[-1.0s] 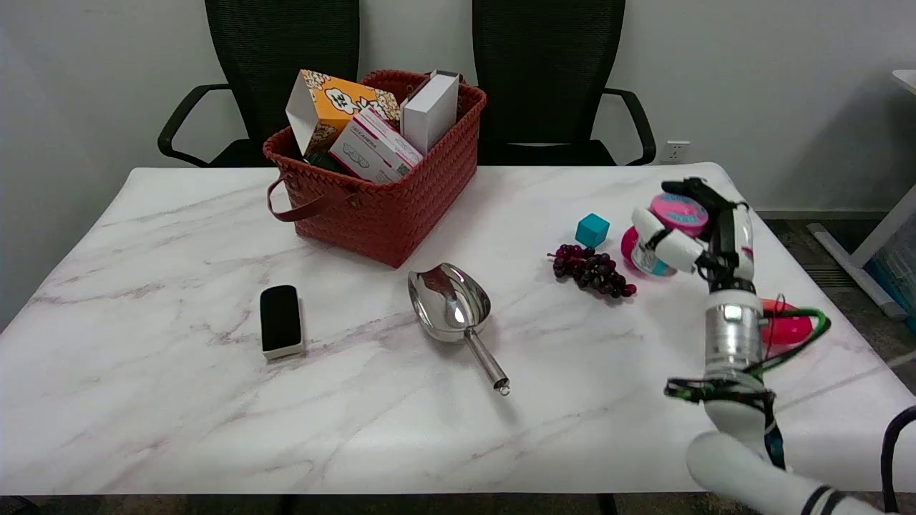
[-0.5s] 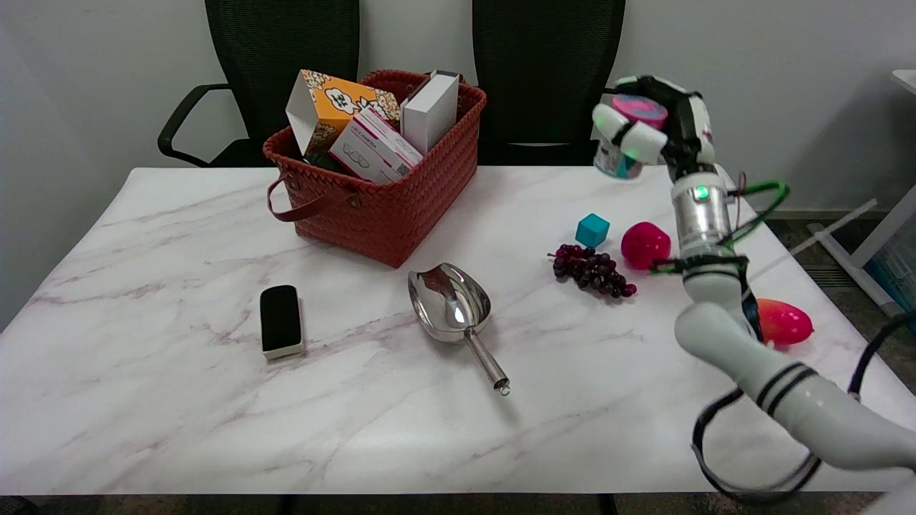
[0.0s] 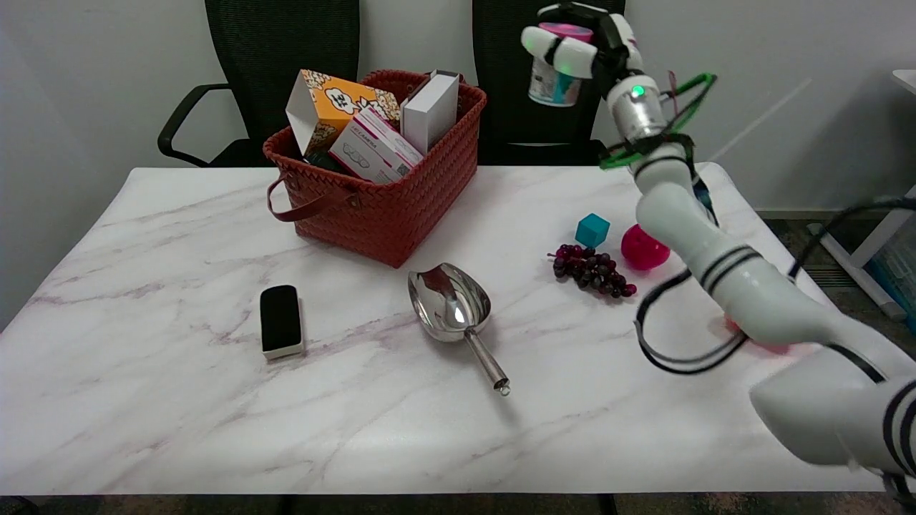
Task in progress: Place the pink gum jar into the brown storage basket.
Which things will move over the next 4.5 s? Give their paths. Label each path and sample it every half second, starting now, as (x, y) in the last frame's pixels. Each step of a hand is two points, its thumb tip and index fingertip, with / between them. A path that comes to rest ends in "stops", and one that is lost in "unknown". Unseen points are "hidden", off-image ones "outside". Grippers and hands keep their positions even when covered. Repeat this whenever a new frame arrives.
pink-lidded gum jar: (561, 64) (480, 46) (417, 41) (372, 60) (361, 70) (391, 107) (408, 124) stops
five-fingered robot hand: (527, 34)/(541, 14) (443, 18)/(460, 6) (373, 10)/(393, 3) (325, 28)/(349, 20) (313, 42)/(338, 30) (338, 66)/(336, 37) (355, 70)/(352, 43) (361, 70)/(359, 43) (393, 38)/(390, 19) (485, 54)/(487, 19)

